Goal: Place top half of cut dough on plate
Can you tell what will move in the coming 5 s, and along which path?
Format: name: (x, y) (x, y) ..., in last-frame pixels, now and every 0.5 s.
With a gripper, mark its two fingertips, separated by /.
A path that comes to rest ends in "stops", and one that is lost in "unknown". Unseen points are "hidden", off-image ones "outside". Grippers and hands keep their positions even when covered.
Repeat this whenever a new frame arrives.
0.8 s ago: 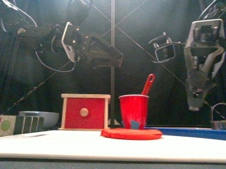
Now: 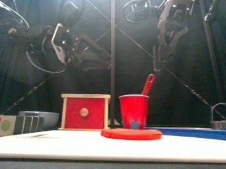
left gripper: (111, 58)/(110, 68) (103, 58)/(102, 67) (100, 58)/(99, 67) (97, 58)/(96, 66) (100, 60)/(99, 69) (115, 69)/(113, 79) (130, 86)/(125, 95) (111, 73)/(108, 83) (95, 71)/(94, 81) (87, 67)/(87, 76) (84, 65)/(84, 74)
right gripper: (157, 68)/(156, 71) (162, 71)/(159, 88) (157, 64)/(153, 76) (153, 59)/(149, 67) (151, 61)/(148, 69) (152, 62)/(148, 69) (154, 63)/(150, 71) (142, 72)/(139, 82) (128, 89)/(128, 101) (125, 101)/(128, 111) (127, 105)/(130, 110)

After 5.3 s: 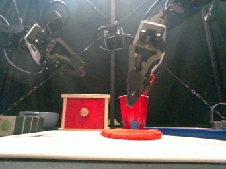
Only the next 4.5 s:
orange dough half: (131, 132) (131, 132) (131, 132) (131, 132) (131, 132) (132, 131) (133, 129) (135, 126) (154, 110) (186, 97)
left gripper: (83, 65)/(84, 74) (78, 67)/(78, 77) (76, 69)/(77, 78) (76, 70)/(76, 79) (76, 70)/(76, 79) (75, 70)/(76, 80) (75, 71)/(75, 80) stops
right gripper: (130, 105)/(130, 106) (125, 117)/(126, 121) (126, 127)/(128, 128) (123, 131)/(126, 130) (123, 131)/(126, 130) (125, 130)/(127, 129) (127, 127)/(129, 127) (129, 124)/(131, 124) (147, 106)/(147, 106) (178, 93)/(177, 93)

